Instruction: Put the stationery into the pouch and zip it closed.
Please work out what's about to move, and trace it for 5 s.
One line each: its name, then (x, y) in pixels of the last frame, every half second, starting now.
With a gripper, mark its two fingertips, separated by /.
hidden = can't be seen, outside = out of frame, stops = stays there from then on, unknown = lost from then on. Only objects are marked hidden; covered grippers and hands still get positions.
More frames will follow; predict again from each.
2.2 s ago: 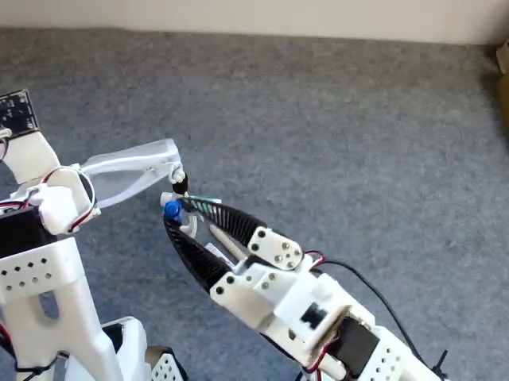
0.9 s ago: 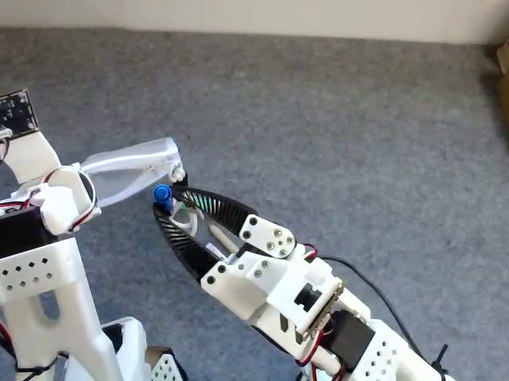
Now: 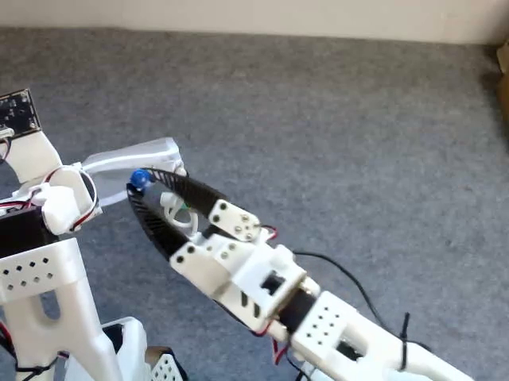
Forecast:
blue capped pen: (146, 187) (126, 187) (119, 187) (114, 181) (111, 177) stops
right gripper: (128, 184)/(144, 168) (112, 189)/(125, 175) (112, 198)/(122, 180) (118, 196)/(132, 173) (123, 191)/(139, 166) (135, 196)/(151, 170) (160, 206)/(176, 181) (186, 219)/(202, 198) (204, 234)/(221, 217) (210, 246)/(227, 228) (216, 254)/(234, 236)

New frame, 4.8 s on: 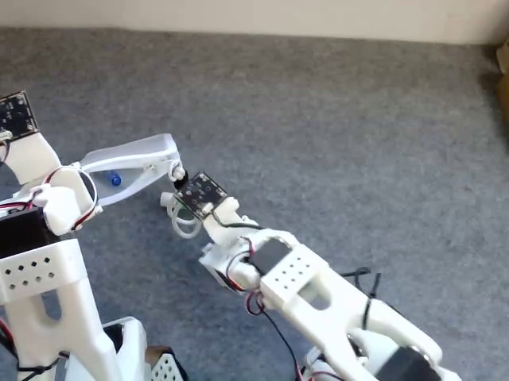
translucent zipper pouch: (127, 169) (123, 167) (119, 167) stops
right gripper: (213, 252)/(231, 234) (221, 256)/(239, 239) (227, 260)/(245, 243) (232, 261)/(248, 247) (234, 261)/(248, 250) (236, 262)/(246, 253) (233, 261)/(243, 252) (229, 257)/(238, 248) (221, 250)/(232, 241) (214, 244)/(226, 234) (211, 238)/(222, 227)

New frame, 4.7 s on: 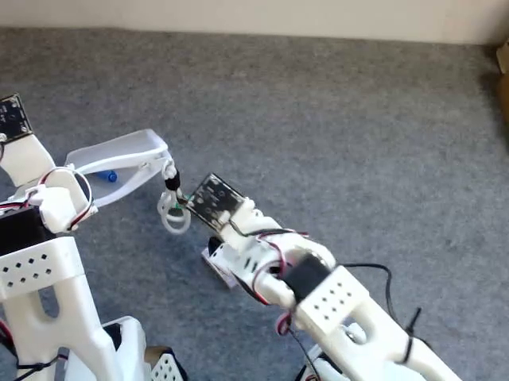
translucent zipper pouch: (117, 167) (117, 167) (124, 165) (141, 170) (160, 176) (160, 177) (160, 177) (160, 178) (160, 178) (147, 177) (131, 174)
blue capped pen: (101, 173) (101, 173) (108, 171) (122, 173) (148, 174) (147, 172) (147, 172) (147, 172) (147, 173) (138, 172) (127, 170)
beige pen: hidden (240, 257) (233, 256) (219, 247) (199, 226) (181, 210) (169, 202) (173, 160) (167, 170) (148, 174) (126, 177)
left gripper: (78, 188)/(76, 180) (78, 188)/(76, 180) (85, 187)/(84, 179) (98, 187)/(96, 179) (114, 190)/(113, 182) (114, 190)/(113, 182) (114, 190)/(113, 182) (114, 190)/(113, 182) (114, 190)/(113, 182) (103, 191)/(101, 183) (89, 192)/(87, 184)
right gripper: (212, 241)/(224, 231) (210, 236)/(222, 225) (205, 236)/(217, 225) (195, 228)/(208, 217) (184, 215)/(198, 204) (169, 199)/(185, 187) (165, 199)/(180, 186) (166, 148)/(185, 137) (163, 162)/(179, 153) (166, 174)/(185, 160) (171, 185)/(193, 165)

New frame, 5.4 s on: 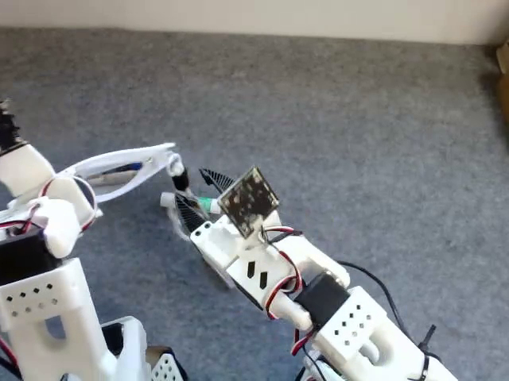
translucent zipper pouch: (118, 172) (115, 172) (111, 172) (108, 171) (108, 171) (109, 172) (108, 172) (119, 171) (139, 170) (144, 171) (144, 171)
blue capped pen: (118, 168) (115, 168) (112, 168) (109, 168) (109, 168) (110, 169) (109, 169) (118, 168) (130, 167) hidden hidden
beige pen: (108, 179) (104, 179) (101, 180) (98, 180) (98, 180) (99, 180) (98, 180) (107, 177) (123, 173) (128, 173) (128, 173)
small lilac rectangular case: (220, 268) (220, 268) (220, 268) (220, 269) (220, 279) (224, 291) hidden hidden hidden (179, 253) (165, 229)
left gripper: (78, 193)/(76, 185) (75, 194)/(72, 186) (72, 195)/(69, 187) (69, 196)/(66, 188) (69, 196)/(66, 188) (69, 196)/(66, 188) (69, 196)/(66, 188) (80, 193)/(77, 185) (99, 189)/(98, 181) (104, 188)/(103, 180) (104, 188)/(103, 180)
right gripper: (175, 194)/(200, 169) (185, 218)/(208, 196) (194, 242)/(217, 222) (203, 263)/(224, 247) (207, 273)/(224, 262) (211, 287)/(225, 277) (204, 287)/(218, 275) (194, 282)/(207, 270) (180, 267)/(191, 253) (164, 242)/(173, 225) (156, 219)/(168, 201)

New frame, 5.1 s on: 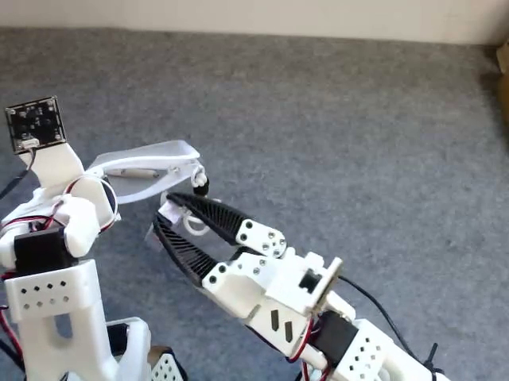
translucent zipper pouch: (144, 171) (144, 171) (143, 171) (144, 172) (139, 173) (118, 173) (82, 174) stops
small lilac rectangular case: (163, 224) (161, 206) (151, 166) (147, 175) (135, 180) (107, 183) (67, 184) stops
green and white glue stick: (191, 203) (191, 203) (191, 203) (191, 203) (191, 203) (191, 203) (191, 203) (191, 203) (191, 203) (203, 209) (223, 218)
left gripper: (104, 188)/(103, 180) (104, 188)/(103, 180) (103, 188)/(102, 180) (105, 189)/(103, 182) (101, 191)/(99, 183) (81, 195)/(78, 187) (48, 203)/(44, 196) stops
right gripper: (155, 214)/(168, 196) (156, 195)/(170, 178) (133, 150)/(146, 138) (125, 166)/(138, 148) (129, 176)/(147, 152) (160, 185)/(181, 159) (203, 187)/(226, 170) (197, 206)/(217, 187) (194, 214)/(207, 195) (202, 218)/(214, 201) (218, 224)/(229, 209)

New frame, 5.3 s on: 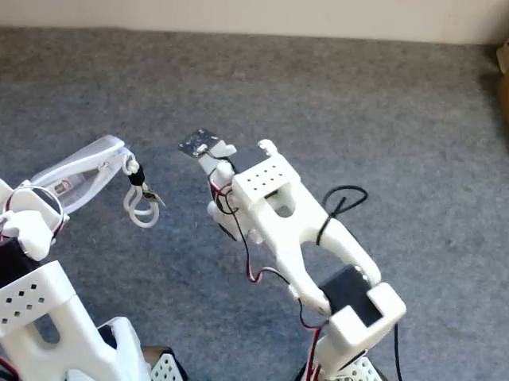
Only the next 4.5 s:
translucent zipper pouch: (80, 175) (80, 175) (80, 175) (80, 175) (92, 174) (128, 178) (165, 187) stops
small lilac rectangular case: (65, 184) (65, 184) (65, 184) (65, 184) (75, 183) (110, 182) (151, 185) stops
green and white glue stick: (235, 223) hidden hidden hidden (256, 255) (267, 236) (277, 226) (282, 214) (280, 197) (267, 197)
left gripper: (46, 204)/(42, 197) (46, 204)/(42, 197) (46, 204)/(42, 197) (46, 204)/(42, 197) (57, 201)/(53, 193) (88, 194)/(86, 186) (121, 191)/(120, 183) stops
right gripper: (227, 227)/(238, 214) (230, 241)/(242, 229) (234, 255)/(246, 243) (237, 263)/(250, 251) (243, 252)/(256, 241) (254, 233)/(270, 223) (266, 223)/(282, 215) (272, 211)/(289, 205) (268, 193)/(289, 187) (250, 191)/(273, 182)

